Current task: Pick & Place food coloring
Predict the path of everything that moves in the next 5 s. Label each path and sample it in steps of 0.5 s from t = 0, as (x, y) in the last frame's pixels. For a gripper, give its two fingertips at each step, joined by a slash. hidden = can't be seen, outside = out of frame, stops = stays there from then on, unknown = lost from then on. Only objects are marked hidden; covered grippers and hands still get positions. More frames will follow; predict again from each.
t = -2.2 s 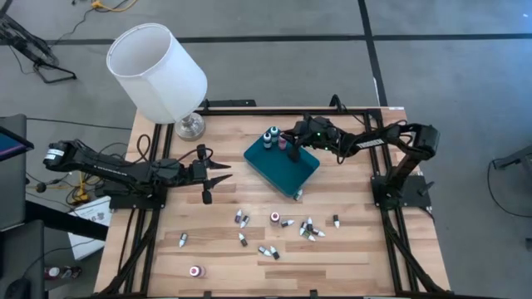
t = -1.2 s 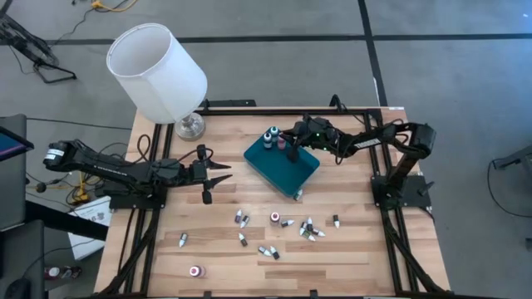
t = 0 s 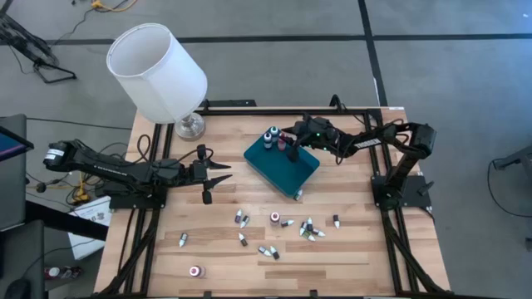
large pink food coloring bottle: (197, 272) (197, 272) (197, 272) (197, 272) (197, 272) (197, 272) (197, 272) (197, 272) (204, 265) (213, 256) (222, 248)
robot's left gripper: (232, 168)/(232, 175) (232, 168)/(232, 175) (225, 209)/(221, 216) (201, 245)/(194, 250) (189, 268)/(182, 272) (197, 275)/(190, 279) (201, 278)/(194, 282) (201, 277)/(195, 281) (199, 278)/(197, 280) (203, 276)/(201, 277) (227, 248)/(225, 250)
robot's right gripper: (278, 136)/(281, 131) (280, 137)/(283, 129) (284, 154)/(285, 145) (284, 172)/(283, 163) (285, 187)/(283, 178) (286, 195)/(284, 185) stops

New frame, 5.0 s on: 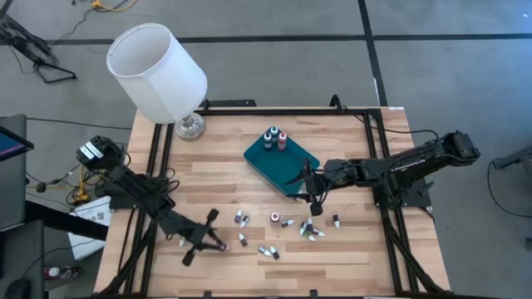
large pink food coloring bottle: (222, 248) (240, 221) (254, 191) (258, 161) (260, 151) (264, 147) (262, 145) stops
robot's left gripper: (227, 248)/(225, 250) (245, 215)/(245, 218) (259, 184)/(259, 186) (263, 154)/(264, 156) (263, 143)/(263, 145) (270, 141)/(271, 142) (267, 136)/(268, 138) (265, 134)/(266, 136) (264, 132)/(267, 137) (264, 135)/(265, 141) (249, 180)/(248, 187)
robot's right gripper: (286, 195)/(284, 186) (286, 195)/(284, 186) (286, 195)/(284, 186) (287, 195)/(285, 186) (286, 185)/(285, 176) (287, 185)/(286, 175) (287, 185)/(286, 175) (287, 185)/(286, 175) (287, 185)/(286, 175) (288, 196)/(287, 186) (284, 216)/(281, 207)

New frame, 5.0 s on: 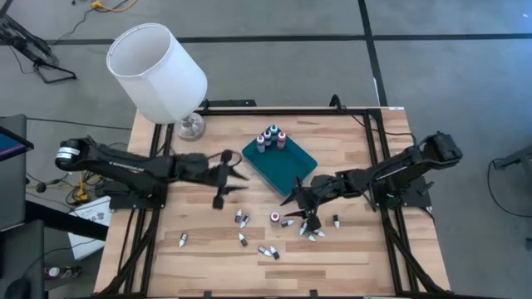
large maroon food coloring bottle: (274, 219) (274, 219) (274, 219) (274, 219) (274, 219) (274, 219) (274, 218) (272, 209) (274, 177) (274, 154) (273, 150)
robot's left gripper: (249, 180)/(248, 187) (236, 193)/(235, 201) (236, 192)/(235, 199) stops
robot's right gripper: (284, 216)/(281, 207) (278, 220)/(275, 211) (278, 222)/(274, 213) (274, 221)/(271, 212) (273, 220)/(269, 211) (272, 218)/(271, 214) (272, 217)/(271, 215) (272, 211)/(271, 208) (271, 171)/(271, 168) (271, 149)/(272, 147) (271, 145)/(272, 143)

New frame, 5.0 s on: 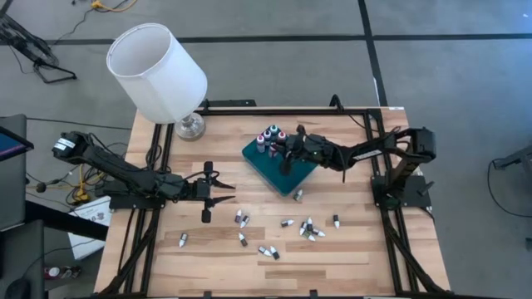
robot's left gripper: (236, 189)/(236, 196) (236, 189)/(236, 196) (236, 189)/(236, 196) (236, 189)/(236, 196) (236, 189)/(236, 196) (236, 189)/(236, 196) (236, 189)/(235, 197) (232, 208)/(229, 214) (228, 217)/(227, 224) (212, 228)/(213, 234) (199, 237)/(201, 243)
robot's right gripper: (271, 145)/(272, 143) (269, 144)/(270, 142) (270, 142)/(271, 140) (271, 142)/(272, 139) (271, 140)/(273, 138) (272, 139)/(273, 137) (270, 142)/(271, 139) (290, 178)/(290, 174) (297, 202)/(296, 198) stops

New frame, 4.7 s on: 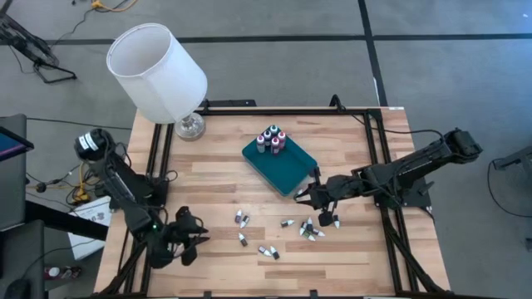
small blue food coloring bottle: hidden hidden hidden hidden hidden hidden (186, 238) hidden hidden (251, 179) (256, 176)
robot's left gripper: (208, 232)/(210, 238) (195, 237)/(197, 243) (184, 235)/(187, 241) (182, 231)/(185, 237) (181, 236)/(184, 241) (182, 236)/(184, 241) (184, 236)/(185, 239) (190, 231)/(191, 235) (209, 215)/(210, 219) (236, 186)/(237, 190) (261, 166)/(261, 170)

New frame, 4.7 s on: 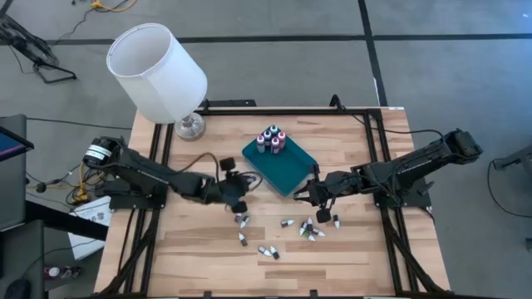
small blue food coloring bottle: (251, 179) (260, 173) (267, 169) (269, 171) (268, 177) stops
robot's left gripper: (250, 177)/(251, 181) (262, 164)/(263, 168) (269, 166)/(270, 170) (269, 166)/(270, 172) (269, 172)/(270, 179) (259, 184)/(257, 191) stops
robot's right gripper: (295, 198)/(294, 195) (295, 198)/(294, 195) (295, 198)/(294, 194) (295, 198)/(294, 194) (304, 200)/(304, 197) (315, 208)/(316, 205) (327, 213)/(330, 211) (331, 216)/(334, 214) stops

